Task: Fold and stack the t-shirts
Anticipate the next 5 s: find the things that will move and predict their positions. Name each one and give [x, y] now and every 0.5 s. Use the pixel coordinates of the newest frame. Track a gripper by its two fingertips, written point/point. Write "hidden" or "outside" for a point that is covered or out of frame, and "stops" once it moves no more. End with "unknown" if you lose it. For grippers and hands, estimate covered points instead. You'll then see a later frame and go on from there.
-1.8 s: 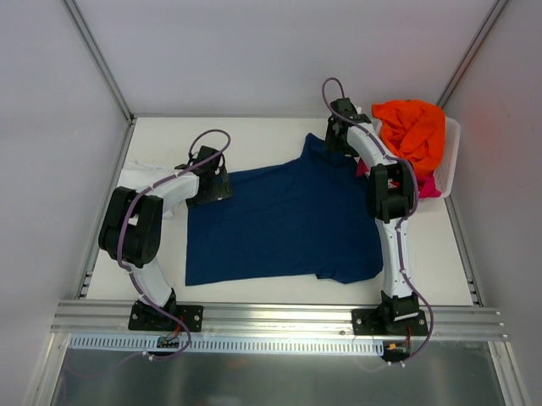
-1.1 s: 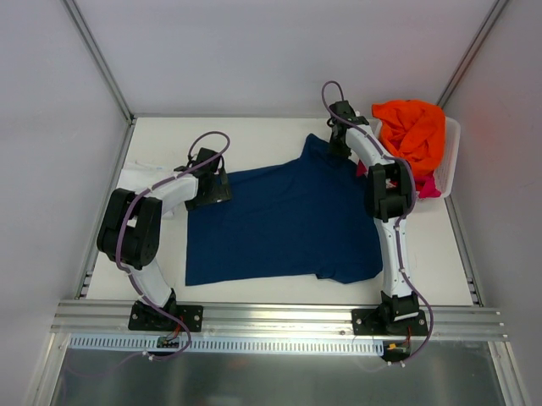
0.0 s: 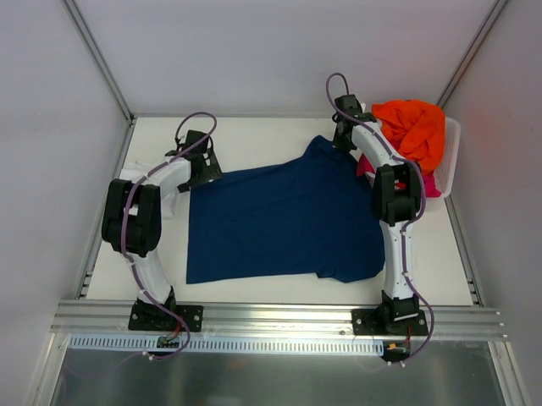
robot's left gripper: [189, 188]/[215, 179] [193, 184]/[218, 176] [191, 182]/[216, 174] [190, 182]/[214, 173] [190, 182]/[214, 173] [191, 181]/[211, 174] [195, 178]/[205, 175] [199, 178]/[201, 177] [194, 176]/[195, 176] [189, 183]/[189, 183] [191, 192]/[191, 192]
robot's right gripper: [343, 150]/[343, 150] [343, 154]/[343, 154] [332, 158]/[352, 162] [330, 137]/[350, 141] [331, 150]/[350, 154] [343, 150]/[343, 150] [343, 151]/[343, 151] [349, 147]/[349, 147] [358, 149]/[358, 149] [370, 160]/[370, 160] [370, 182]/[370, 182]

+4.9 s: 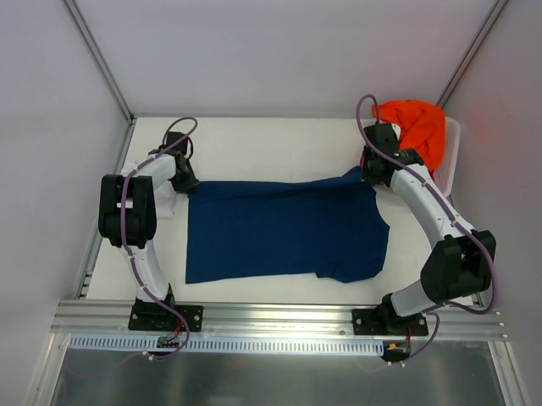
navy blue t-shirt: [289, 228] [288, 230] [288, 232] [288, 232] [288, 231] [287, 230] [291, 222] [294, 214] [296, 210] stops
robot's left gripper: [191, 192]/[191, 192] [191, 194]/[192, 193] [180, 201]/[201, 194] [180, 188]/[191, 184] [195, 195]/[195, 195] [201, 189]/[201, 189] [199, 184]/[200, 184] [190, 182]/[191, 181] [195, 174]/[196, 174] [231, 163]/[232, 163] [227, 174]/[228, 174]
robot's right gripper: [371, 179]/[371, 179] [371, 201]/[371, 201] [370, 206]/[377, 207] [364, 201]/[376, 203] [338, 185]/[338, 185] [326, 186]/[326, 186] [328, 177]/[328, 177] [344, 171]/[344, 171] [342, 168]/[342, 168] [322, 163]/[342, 167] [322, 167]/[344, 171]

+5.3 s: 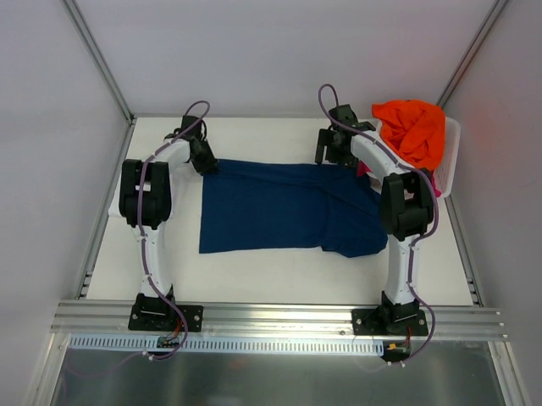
navy blue t-shirt: [294, 207] [285, 202] [276, 199] [274, 198] [274, 198] [277, 198] stops
white plastic basket: [414, 158] [414, 158] [414, 158] [414, 158] [414, 158] [417, 157] [418, 156] [418, 156] [422, 155] [429, 153] [433, 153]
magenta t-shirt: [399, 174] [399, 174] [399, 174] [399, 174] [399, 174] [403, 175] [406, 175] [406, 175] [411, 176] [421, 179] [425, 179]
robot's left gripper: [217, 172]/[217, 172] [207, 166]/[207, 166] [199, 161]/[199, 161] [199, 161]/[199, 161] [199, 161]/[199, 161] [199, 161]/[200, 161] [197, 153]/[207, 148] [189, 132]/[213, 124] [194, 188]/[195, 187] [199, 197]/[200, 196] [199, 200]/[201, 199]
robot's right gripper: [321, 164]/[344, 167] [325, 162]/[349, 165] [327, 164]/[351, 167] [332, 155]/[336, 156] [336, 166]/[341, 166] [353, 170]/[358, 171] [337, 153]/[356, 157] [341, 127]/[361, 131] [357, 166]/[357, 166] [386, 180]/[386, 180] [387, 188]/[390, 189]

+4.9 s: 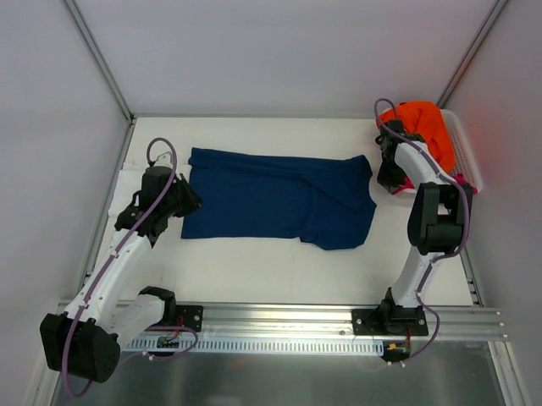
navy blue t-shirt: [279, 199] [279, 199] [279, 199] [279, 199] [279, 199] [280, 199] [280, 198] [281, 198] [283, 203] [291, 217] [292, 218]
robot's left gripper: [199, 200]/[201, 199] [192, 205]/[215, 196] [189, 238]/[217, 229] [187, 243]/[215, 233] [187, 243]/[214, 233] [186, 243]/[214, 233] [187, 243]/[214, 233] [187, 243]/[214, 233] [187, 243]/[214, 233] [187, 243]/[214, 233] [191, 242]/[218, 233]
robot's right gripper: [392, 191]/[392, 191] [369, 161]/[387, 166] [336, 226]/[355, 229] [339, 242]/[359, 245] [340, 256]/[356, 258] [335, 246]/[349, 248] [337, 238]/[349, 240] [342, 236]/[342, 236] [346, 241]/[346, 241] [358, 248]/[373, 249] [359, 260]/[370, 261]

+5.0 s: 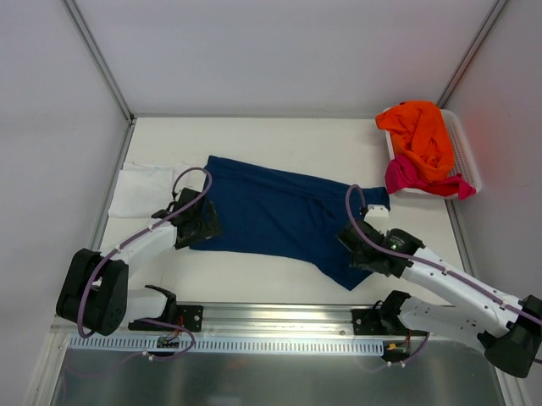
navy blue t-shirt: [292, 218] [293, 218] [293, 219] [294, 220] [294, 221] [294, 221] [294, 217] [294, 203] [295, 192] stops
robot's left gripper: [190, 242]/[217, 233] [195, 243]/[222, 235] [195, 243]/[222, 235] [195, 243]/[222, 235] [202, 232]/[219, 227] [222, 169]/[223, 168] [227, 165]/[228, 165] [219, 152]/[220, 152] [218, 147]/[218, 147] [206, 119]/[207, 119] [202, 156]/[223, 148]
robot's right gripper: [358, 259]/[371, 260] [354, 282]/[363, 282] [340, 285]/[345, 285] [285, 288]/[290, 286] [311, 259]/[311, 259] [340, 203]/[340, 203] [345, 195]/[345, 195] [331, 167]/[331, 167] [340, 160]/[344, 161] [339, 130]/[357, 134] [325, 171]/[345, 173]

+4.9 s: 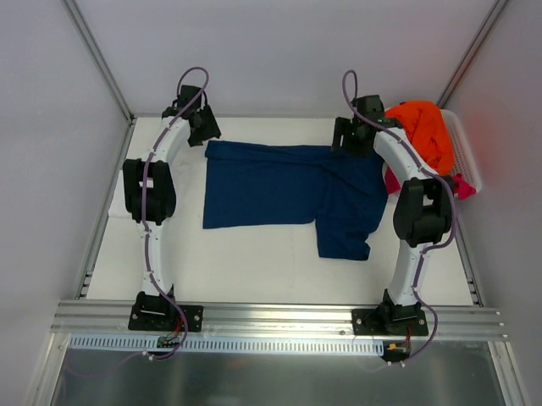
robot's left gripper: [203, 143]/[218, 137] [202, 159]/[223, 151] [204, 157]/[222, 150] [212, 154]/[212, 153] [211, 140]/[212, 140] [211, 139]/[213, 139] [198, 161]/[223, 153] [204, 204]/[232, 199] [201, 208]/[228, 202] [199, 210]/[226, 204] [194, 209]/[222, 202]
robot's right gripper: [332, 152]/[351, 155] [323, 164]/[344, 165] [324, 174]/[344, 175] [323, 174]/[343, 175] [319, 177]/[339, 177] [318, 180]/[338, 180] [333, 215]/[360, 216] [347, 257]/[376, 260] [347, 256]/[375, 260] [362, 252]/[367, 253] [364, 248]/[364, 248]

